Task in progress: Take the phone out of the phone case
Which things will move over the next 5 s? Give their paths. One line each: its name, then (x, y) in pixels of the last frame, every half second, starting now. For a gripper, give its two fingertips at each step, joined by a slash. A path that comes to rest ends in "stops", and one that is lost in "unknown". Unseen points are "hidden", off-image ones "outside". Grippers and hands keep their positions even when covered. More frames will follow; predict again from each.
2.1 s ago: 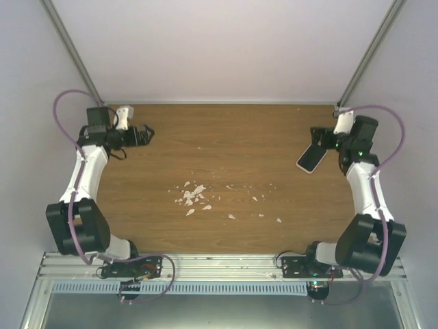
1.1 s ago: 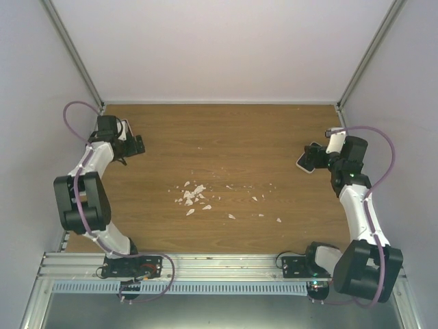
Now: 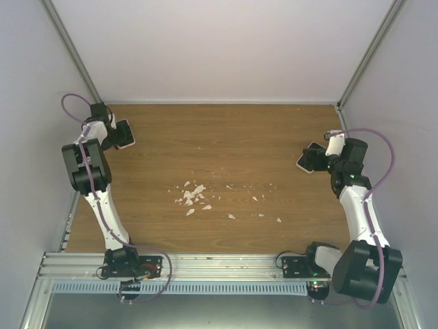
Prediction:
pink phone case: (124, 134) (124, 134) (125, 134) (126, 136) (130, 145) (153, 168) (159, 185) (157, 188) (156, 189) (161, 184) (185, 163)
black phone: (124, 134) (124, 134) (125, 134) (126, 136) (130, 145) (153, 168) (159, 185) (157, 188) (156, 189) (161, 184) (185, 163)
robot's left gripper: (112, 145)/(132, 137) (113, 139)/(133, 132) (117, 134)/(137, 128) (118, 134)/(136, 131) (121, 144)/(139, 142) (148, 165)/(165, 169) (152, 180)/(168, 187) (148, 182)/(166, 192) (150, 183)/(166, 193) (152, 175)/(168, 183) (172, 139)/(190, 148)
robot's right gripper: (304, 151)/(329, 150) (302, 152)/(326, 152) (301, 153)/(325, 152) (301, 153)/(325, 152) (305, 140)/(330, 139) (306, 134)/(331, 132) (306, 132)/(330, 129) (305, 131)/(329, 128) (305, 122)/(329, 118) (299, 113)/(320, 110) (283, 104)/(301, 104)

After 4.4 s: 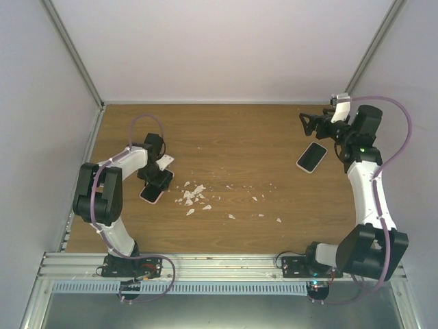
pink phone case: (157, 186) (182, 166) (206, 146) (219, 137) (225, 133) (226, 132) (232, 128) (235, 134) (238, 140) stops
black phone: (157, 186) (182, 166) (206, 146) (219, 137) (225, 133) (226, 132) (232, 128) (235, 134) (238, 140) stops
robot's left gripper: (151, 180)/(167, 188) (168, 142)/(185, 151) (198, 128)/(216, 141) (211, 126)/(228, 140) (217, 124)/(234, 138) (219, 123)/(237, 137) (216, 123)/(238, 141) (204, 127)/(222, 144) (207, 144)/(214, 159) (208, 149)/(216, 162) (208, 149)/(216, 161)
robot's right gripper: (301, 115)/(323, 111) (288, 103)/(306, 103) (251, 111)/(266, 110) (236, 123)/(247, 122) (231, 125)/(238, 124) (233, 126)/(235, 126) (238, 125)/(240, 125) (244, 126)/(245, 126) (248, 135)/(247, 133) stops

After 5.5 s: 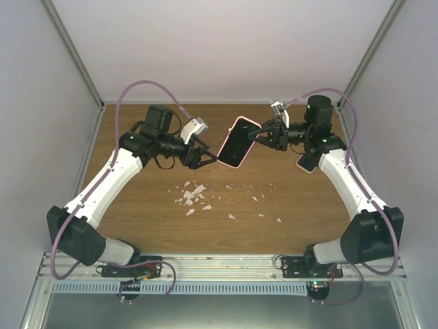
pink phone case: (238, 142) (239, 141) (239, 143) (239, 144) (238, 145) (234, 149) (228, 156) (223, 157) (218, 151) (208, 148) (197, 143)
black phone: (238, 142) (239, 141) (239, 143) (239, 144) (238, 145) (234, 149) (228, 156) (223, 157) (218, 151) (208, 148) (197, 142)
robot's left gripper: (208, 148)/(216, 159) (207, 148)/(216, 158) (206, 148)/(216, 157) (209, 150)/(218, 159) (213, 151)/(219, 159) (216, 153)/(220, 160) (222, 154)/(223, 161) (225, 157)/(226, 160) (223, 149)/(224, 150) (207, 144)/(208, 144) (195, 138)/(195, 137)
robot's right gripper: (249, 136)/(248, 134) (249, 135)/(249, 134) (248, 137)/(247, 136) (247, 137)/(247, 136) (247, 140)/(246, 138) (243, 143)/(243, 142) (237, 151)/(236, 149) (230, 151)/(229, 150) (230, 139)/(228, 137) (235, 121)/(235, 114) (226, 115)/(235, 106)

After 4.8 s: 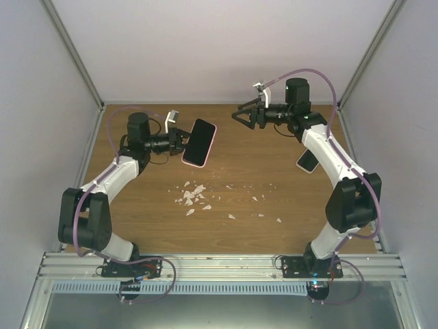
pink phone case: (199, 143) (194, 142) (189, 140) stops
black phone: (199, 143) (194, 141) (190, 139) (188, 138) (188, 139) (187, 139) (188, 139) (190, 137) (193, 135) (207, 135) (220, 138)
robot's left gripper: (199, 140)/(200, 139) (191, 139)/(192, 137) (187, 140)/(188, 138) stops
robot's right gripper: (232, 116)/(238, 109) (214, 119)/(225, 106) (186, 141)/(196, 123) (182, 148)/(191, 129) (182, 150)/(191, 132) (186, 147)/(193, 133) (188, 144)/(189, 140) (189, 141)/(189, 139) (193, 136)/(194, 134) (210, 121)/(211, 120) (227, 129)/(228, 127)

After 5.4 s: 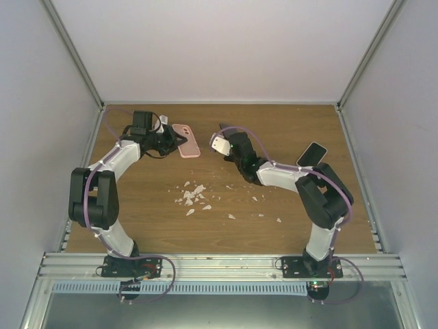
pink phone case: (186, 141) (185, 141) (185, 140) (184, 139) (183, 139) (194, 140) (204, 146) (211, 150) (215, 150) stops
black phone: (230, 140) (231, 144) (231, 147) (231, 150) stops
robot's left gripper: (185, 141)/(186, 140) (184, 140)/(185, 139) (183, 139)/(184, 138) (182, 139)/(183, 138) (182, 139)/(183, 138) (194, 141)/(195, 140) (207, 148)/(208, 147) (212, 153)/(213, 152) (216, 151)/(217, 150) stops
robot's right gripper: (229, 137)/(230, 136) (231, 144)/(231, 143) (229, 152)/(231, 147) (229, 160)/(233, 148) (225, 167)/(232, 146) (229, 156)/(242, 135) (240, 165)/(250, 149) (240, 170)/(249, 157) stops

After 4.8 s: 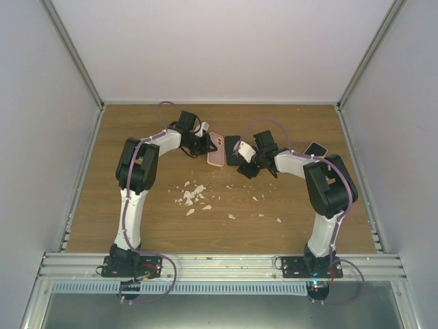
phone in whitish case: (311, 158) (311, 158) (311, 158) (311, 158) (311, 158) (311, 158) (311, 158) (311, 158) (310, 156) (303, 156) (300, 155)
robot's left gripper: (214, 150)/(216, 149) (213, 150)/(214, 149) (202, 145)/(209, 143) (191, 145)/(206, 143) (177, 122)/(198, 119) (161, 112)/(183, 109) (158, 115)/(180, 111) stops
robot's right gripper: (238, 171)/(247, 157) (238, 170)/(247, 156) (238, 170)/(247, 156) (239, 160)/(253, 142) (275, 132)/(297, 121) (307, 137)/(332, 138) (313, 154)/(335, 161) (307, 153)/(328, 161) (301, 150)/(321, 157) (288, 151)/(309, 151) (289, 154)/(306, 151)

